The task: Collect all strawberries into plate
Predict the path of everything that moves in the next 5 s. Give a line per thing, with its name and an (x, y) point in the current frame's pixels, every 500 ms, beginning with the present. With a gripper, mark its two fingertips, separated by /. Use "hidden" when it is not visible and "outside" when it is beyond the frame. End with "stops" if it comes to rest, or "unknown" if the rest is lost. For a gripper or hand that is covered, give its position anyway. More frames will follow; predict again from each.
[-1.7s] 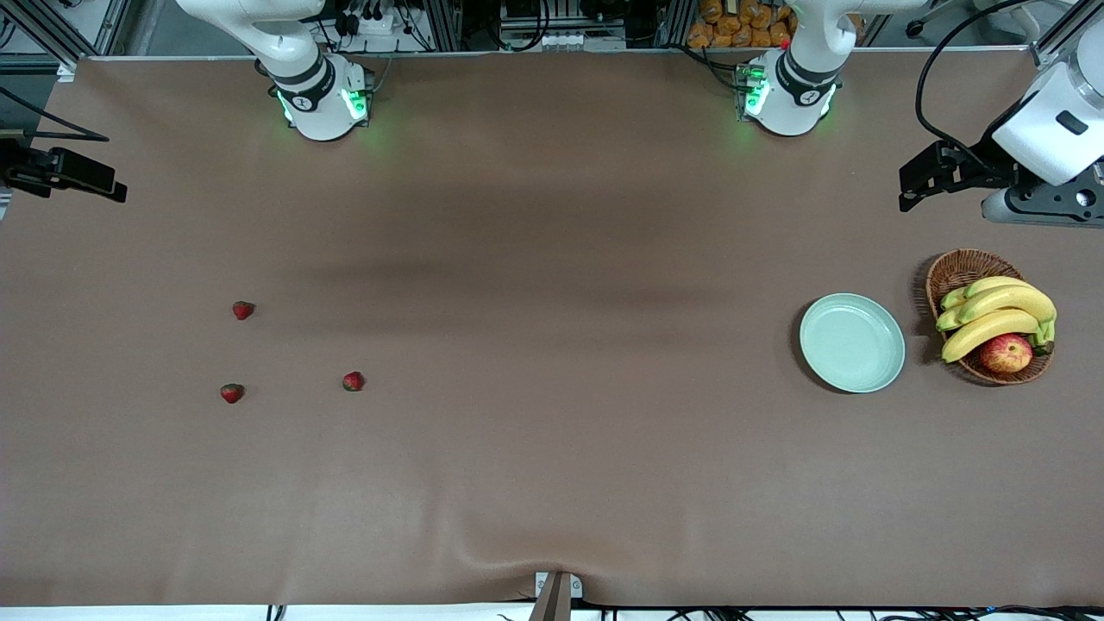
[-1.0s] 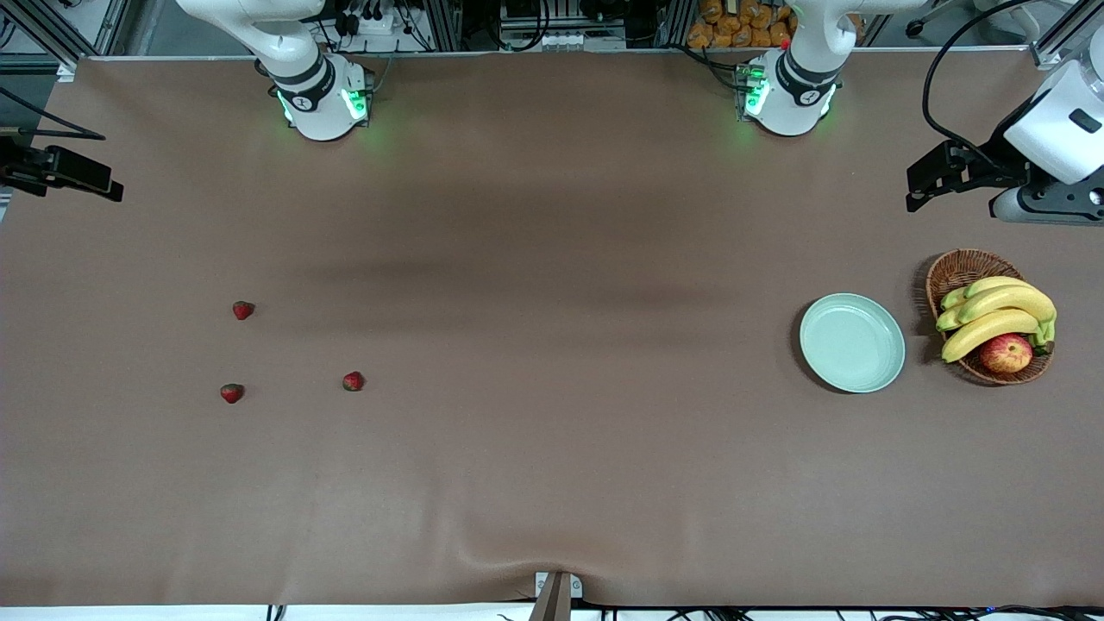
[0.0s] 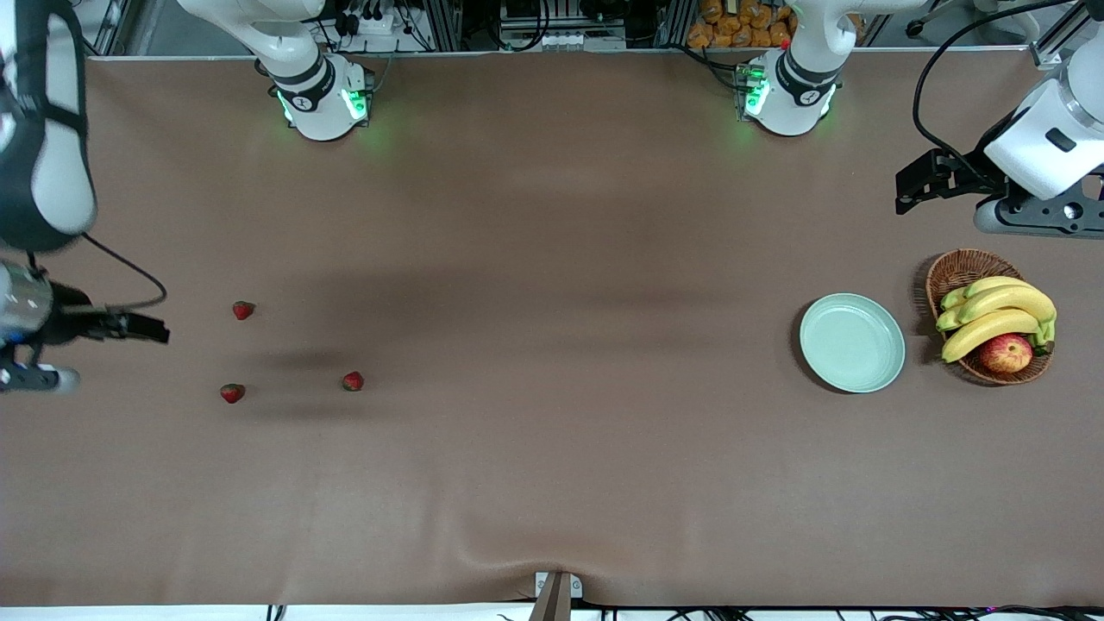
robot's left gripper: (900, 209)/(975, 213) (898, 209)/(971, 214) (891, 212)/(962, 216) (889, 212)/(960, 217) (889, 213)/(960, 217) (888, 213)/(959, 218) (890, 215)/(962, 220) (891, 216)/(962, 220) (891, 216)/(963, 220) (883, 215)/(955, 220) (869, 225)/(939, 231)
robot's right gripper: (106, 335)/(165, 338) (154, 389)/(206, 392) (186, 391)/(233, 393) (199, 389)/(244, 392) (204, 391)/(248, 393) (218, 391)/(247, 392) (227, 392)/(242, 393) (224, 425)/(241, 425) (331, 416)/(349, 412) (484, 362)/(500, 357) (507, 349)/(521, 344)

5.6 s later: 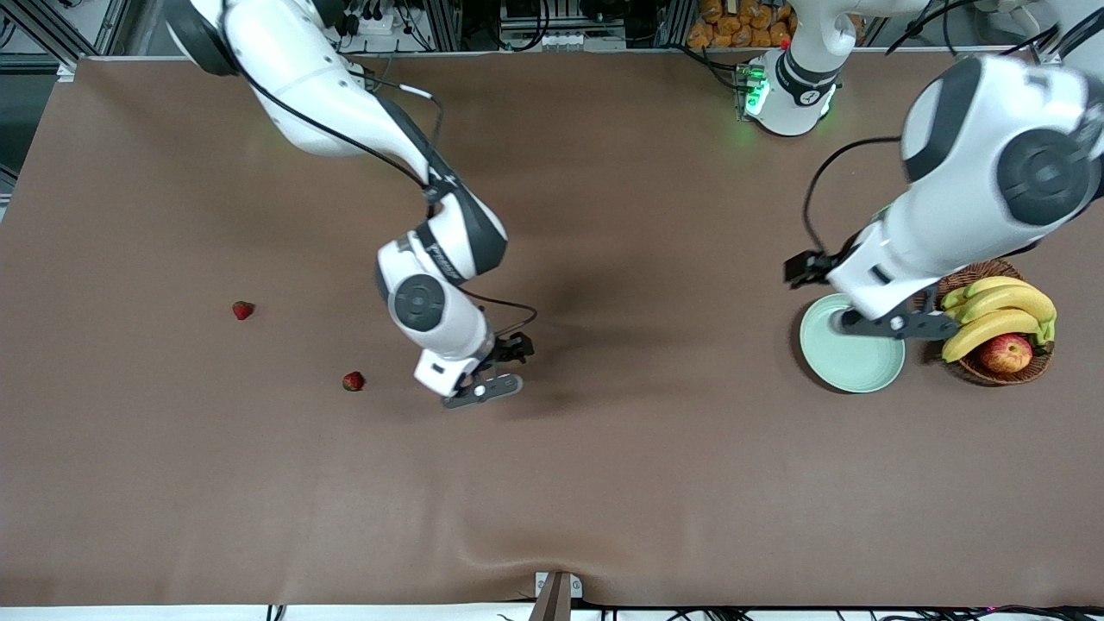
red strawberry: (352, 381) hidden (352, 381) (352, 381) (352, 381) (352, 381) (352, 381) (352, 381) (345, 387) (407, 370) (490, 346)
robot's left gripper: (791, 286)/(854, 289) (657, 339)/(713, 333) (548, 365)/(599, 361) (505, 360)/(553, 358) (488, 356)/(534, 358) (480, 343)/(525, 347) (485, 345)/(529, 349) (495, 350)/(520, 351) (507, 365)/(523, 364) (597, 402)/(613, 394) (759, 388)/(774, 376)
robot's right gripper: (476, 373)/(520, 360) (393, 397)/(441, 391) (336, 398)/(383, 395) (318, 400)/(362, 399) (330, 392)/(368, 391) (342, 392)/(362, 391) (347, 391)/(359, 390) (347, 391)/(359, 390) (341, 398)/(354, 397) (387, 394)/(398, 394) (489, 362)/(501, 362)

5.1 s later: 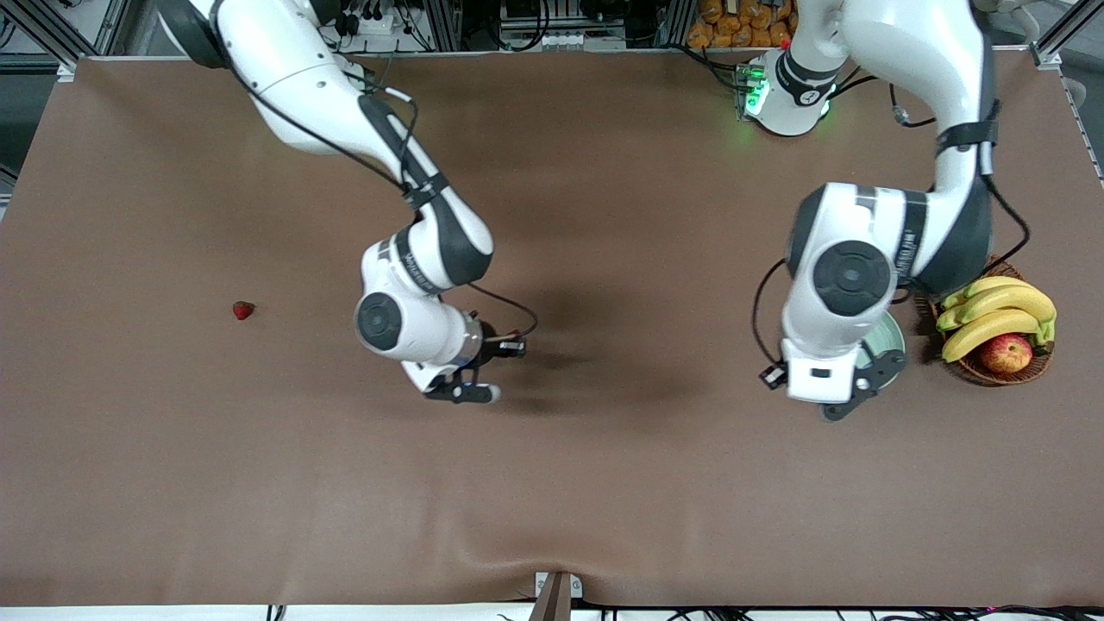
red strawberry: (512, 340) (535, 310) (533, 313) (532, 316) (532, 318) (531, 319) (531, 319) (531, 319) hidden hidden (531, 319)
robot's left gripper: (789, 375)/(803, 363) (855, 357)/(870, 347) (867, 352)/(881, 344) (871, 352)/(886, 344) (845, 363)/(890, 344) (751, 375)/(799, 361) (610, 375)/(658, 365) (522, 350)/(569, 351) (504, 325)/(549, 329) (511, 325)/(553, 328) (519, 320)/(539, 320)
robot's right gripper: (511, 350)/(523, 350) (532, 322)/(544, 322) (532, 322)/(543, 322) (522, 327)/(539, 327) (499, 339)/(542, 340) (406, 344)/(453, 351) (287, 331)/(337, 336) (220, 331)/(270, 334) (205, 326)/(251, 328) (208, 317)/(251, 321) (210, 314)/(249, 318)

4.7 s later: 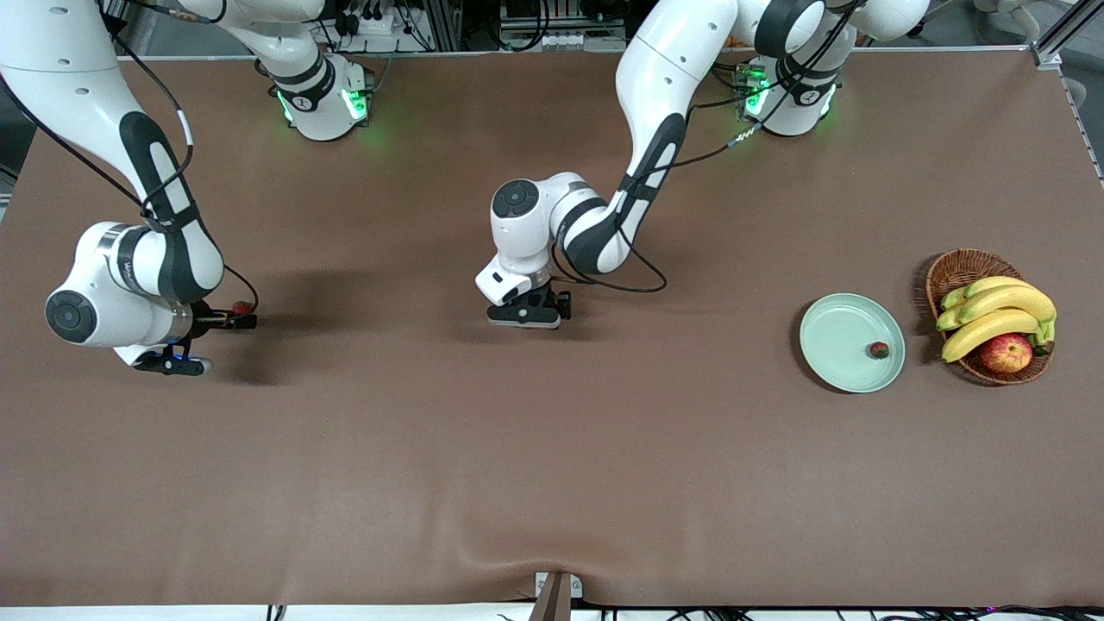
red strawberry: hidden (531, 319) (545, 326) hidden hidden hidden hidden hidden hidden hidden (857, 335)
robot's left gripper: (515, 323)/(553, 325) (523, 320)/(538, 320) (553, 338)/(569, 335) (680, 388)/(695, 378) (774, 377)/(788, 366) (845, 341)/(861, 333) (841, 339)/(857, 334) (844, 344)/(876, 336) (811, 360)/(857, 346) (759, 370)/(803, 352) (693, 374)/(737, 355)
robot's right gripper: (210, 316)/(252, 320) (213, 313)/(250, 317) (220, 311)/(252, 314) (227, 311)/(251, 313) (233, 310)/(246, 311) (229, 317)/(241, 318) (248, 355)/(263, 354) (377, 337)/(391, 338) (459, 320)/(472, 321) (494, 319)/(506, 320) (496, 329)/(517, 330)

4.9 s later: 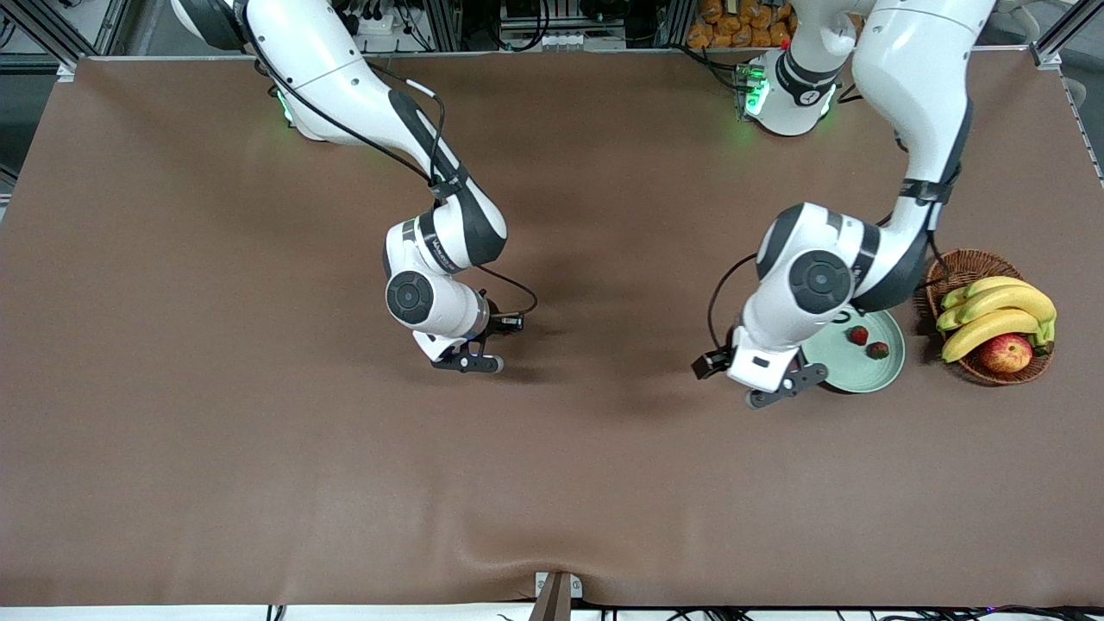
red strawberry: hidden (507, 326) hidden hidden hidden (507, 326) (523, 339) (543, 354) (562, 369) hidden hidden
robot's left gripper: (705, 374)/(749, 355) (638, 371)/(682, 353) (532, 332)/(578, 321) (494, 334)/(539, 332) (488, 327)/(532, 327) (487, 327)/(531, 327) (492, 329)/(525, 329) (497, 327)/(511, 326) (564, 374)/(580, 368) (704, 409)/(717, 398) (799, 379)/(813, 370)
robot's right gripper: (499, 325)/(515, 326) (462, 352)/(506, 355) (329, 326)/(379, 331) (174, 270)/(229, 274) (36, 240)/(109, 242) (10, 233)/(84, 236) (29, 221)/(101, 222) (33, 218)/(105, 220) stops

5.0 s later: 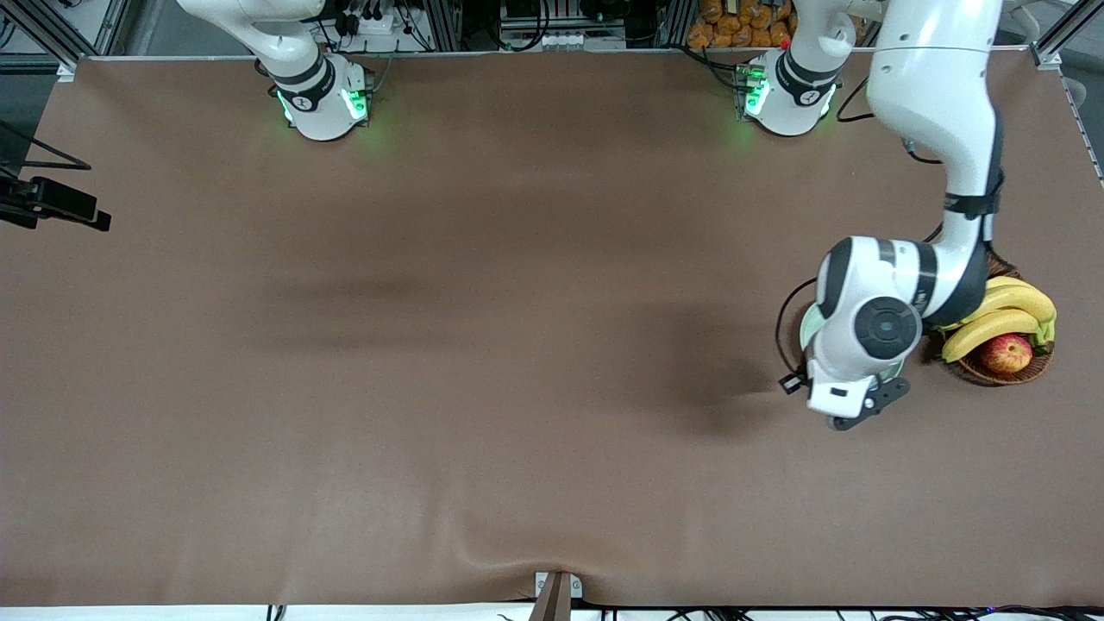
robot's left gripper: (797, 380)/(811, 371) (825, 354)/(840, 348) (822, 352)/(852, 342) (848, 362)/(897, 344) (873, 333)/(930, 318) (878, 278)/(946, 275) (918, 208)/(994, 210) (899, 203)/(975, 209) (910, 191)/(988, 202) stops
robot's right gripper: (41, 222)/(108, 224) (43, 223)/(109, 224) (41, 223)/(108, 224) (41, 223)/(108, 225) (41, 225)/(107, 227) (40, 226)/(107, 227) (38, 229)/(105, 231) (37, 232)/(104, 234) (38, 233)/(106, 234) (29, 209)/(101, 208) (23, 207)/(95, 208)

